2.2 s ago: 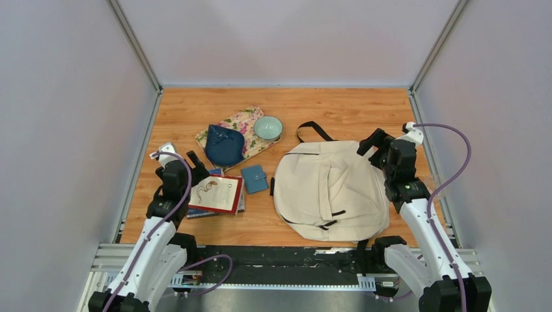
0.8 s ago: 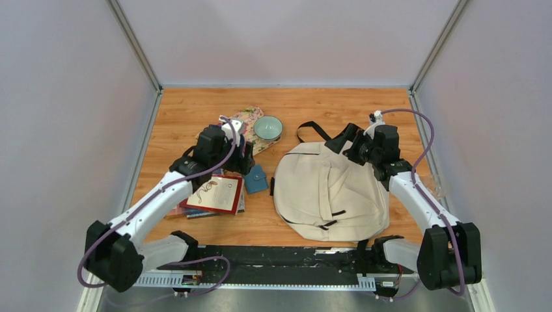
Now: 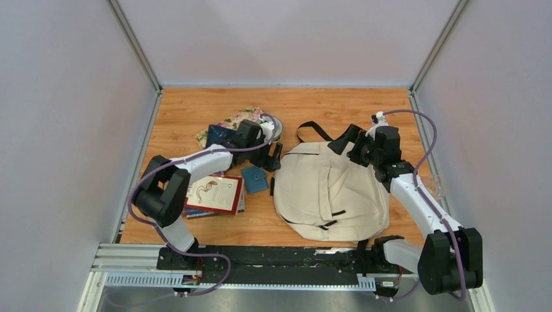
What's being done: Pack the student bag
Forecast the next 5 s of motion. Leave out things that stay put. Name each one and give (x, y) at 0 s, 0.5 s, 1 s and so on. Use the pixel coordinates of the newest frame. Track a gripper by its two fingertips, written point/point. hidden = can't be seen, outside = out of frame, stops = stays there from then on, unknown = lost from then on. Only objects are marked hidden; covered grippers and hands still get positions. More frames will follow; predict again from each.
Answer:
floral tray: (238, 139) (236, 136) (228, 130) (216, 122) (210, 114) (208, 110) (207, 106) stops
pale green bowl: (268, 128) (266, 126) (257, 119) (245, 111) (238, 107) (235, 105) stops
dark blue dish: (224, 146) (222, 144) (214, 136) (202, 126) (194, 118) (192, 113) (189, 108) stops
robot's left gripper: (265, 159)/(280, 167) (263, 156)/(279, 162) (245, 145)/(262, 147) (228, 140)/(244, 140) (214, 137)/(230, 135) (200, 132)/(217, 129) (193, 132)/(208, 126) (210, 136)/(228, 132) (252, 189)/(268, 192) (253, 198)/(269, 200) (257, 193)/(274, 197)

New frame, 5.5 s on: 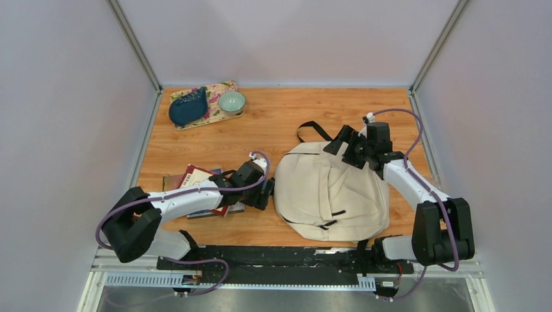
cream backpack: (331, 190) (331, 190) (331, 190) (331, 190) (331, 190) (333, 190) (322, 182) (301, 172) stops
red-bordered book: (205, 190) (200, 189) (188, 189) (182, 189) stops
blue-covered book: (211, 194) (207, 193) (196, 193) (191, 193) stops
small blue wallet: (254, 178) (254, 178) (254, 178) (254, 178) (254, 178) (254, 178) (248, 176) (237, 174) stops
robot's left gripper: (249, 196)/(267, 203) (243, 193)/(261, 201) (229, 189)/(248, 194) (232, 183)/(253, 188) (262, 190)/(280, 196) (284, 185)/(290, 187) (271, 169)/(271, 169) (250, 168)/(250, 168) (250, 170)/(250, 170) (250, 170)/(250, 170) (258, 175)/(258, 175)
robot's right gripper: (325, 148)/(342, 158) (325, 148)/(342, 158) (325, 149)/(342, 159) (337, 151)/(357, 161) (350, 146)/(371, 158) (344, 155)/(365, 165) (333, 172)/(349, 182) (308, 197)/(325, 206) (307, 202)/(321, 219) (312, 202)/(323, 223) (330, 188)/(337, 206)

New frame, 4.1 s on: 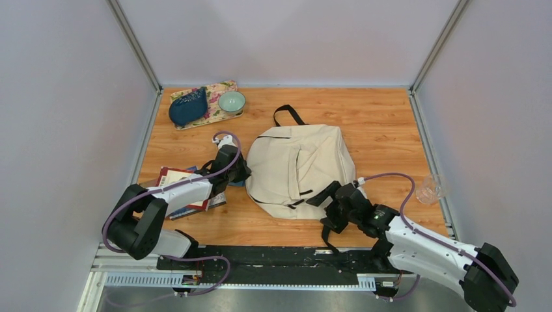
cream backpack: (300, 172) (300, 172) (304, 167) (308, 162) (311, 158) (314, 160) (312, 162) stops
robot's left gripper: (250, 170)/(250, 170) (250, 171)/(250, 171) (262, 176)/(262, 176) (269, 183)/(269, 183) (271, 184)/(273, 184) (273, 168)/(287, 174) (252, 166)/(270, 171) (286, 179)/(300, 190) (305, 182)/(317, 193) (315, 184)/(325, 194) (319, 186)/(325, 193)
robot's right gripper: (307, 202)/(321, 220) (316, 199)/(324, 220) (332, 186)/(341, 203) (327, 173)/(337, 189) (328, 179)/(329, 179) (326, 180)/(327, 180) stops

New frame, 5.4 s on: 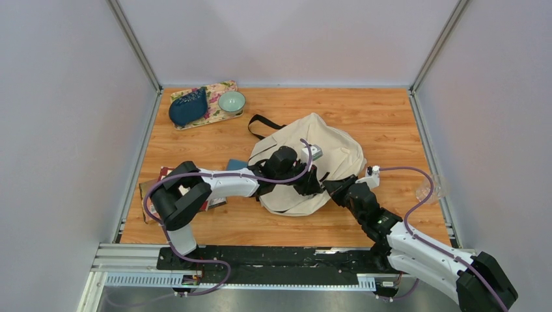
cream backpack: (307, 165) (310, 165) (319, 159) (313, 155) (303, 153) (302, 153) (301, 153) (303, 153) (306, 153) (306, 157) (307, 160)
robot's left gripper: (323, 191)/(323, 191) (320, 192)/(320, 192) (299, 198)/(299, 198) (290, 196)/(290, 196) (293, 200)/(293, 200) (303, 196)/(303, 196) (303, 198)/(303, 198) (300, 198)/(300, 198) (272, 188)/(272, 188) (280, 192)/(280, 192) (291, 193)/(291, 193)
robot's right gripper: (324, 183)/(324, 183) (327, 183)/(327, 184) (339, 178)/(339, 178) (329, 163)/(330, 164) (336, 169)/(350, 180) (310, 189)/(321, 203) (306, 186)/(312, 200) (312, 191)/(312, 191) (336, 179)/(337, 181) (328, 185)/(335, 198) (315, 197)/(323, 212)

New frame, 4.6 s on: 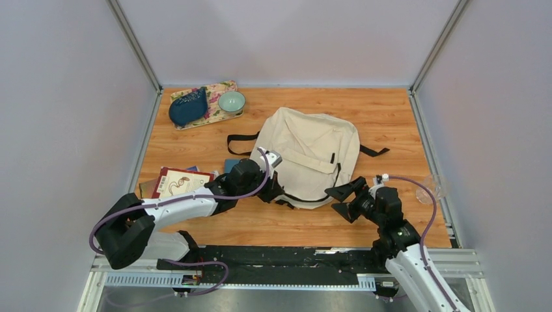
robot's left gripper: (284, 191)/(284, 191) (292, 194)/(292, 194) (293, 194)/(293, 194) (293, 193)/(293, 193) (293, 193)/(293, 193) (293, 191)/(293, 191) (286, 187)/(286, 187) (260, 179)/(260, 179) (261, 183)/(261, 183) (266, 184)/(266, 184) (266, 184)/(266, 184)
robot's right gripper: (325, 191)/(331, 204) (311, 194)/(320, 209) (310, 190)/(317, 205) (309, 192)/(315, 207) (303, 193)/(310, 208) (303, 192)/(307, 201) (317, 188)/(317, 189) (324, 190)/(324, 190) (319, 186)/(328, 198) (291, 197)/(300, 212) (271, 183)/(277, 201)

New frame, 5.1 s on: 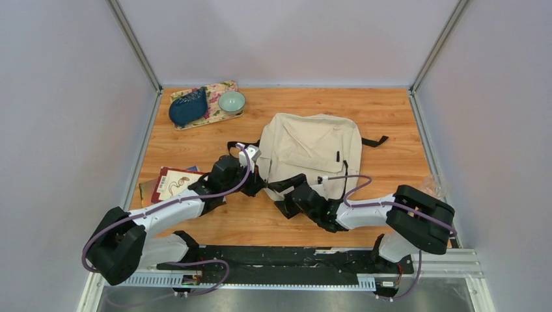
robot's left gripper: (266, 184)/(266, 184) (266, 184)/(266, 184) (268, 187)/(268, 187) (271, 181)/(271, 181) (263, 180)/(266, 181) (236, 163)/(254, 168) (198, 162)/(217, 158) (188, 175)/(207, 168) (177, 183)/(197, 175) (161, 179)/(180, 167) (150, 182)/(165, 167)
robot's right gripper: (271, 183)/(275, 200) (276, 182)/(279, 194) (287, 188)/(287, 188) (296, 197)/(296, 197) (292, 195)/(297, 202) (297, 176)/(313, 184) (276, 146)/(296, 152) (253, 135)/(268, 142) (233, 153)/(249, 157) (234, 156)/(250, 159) (227, 160)/(242, 165)

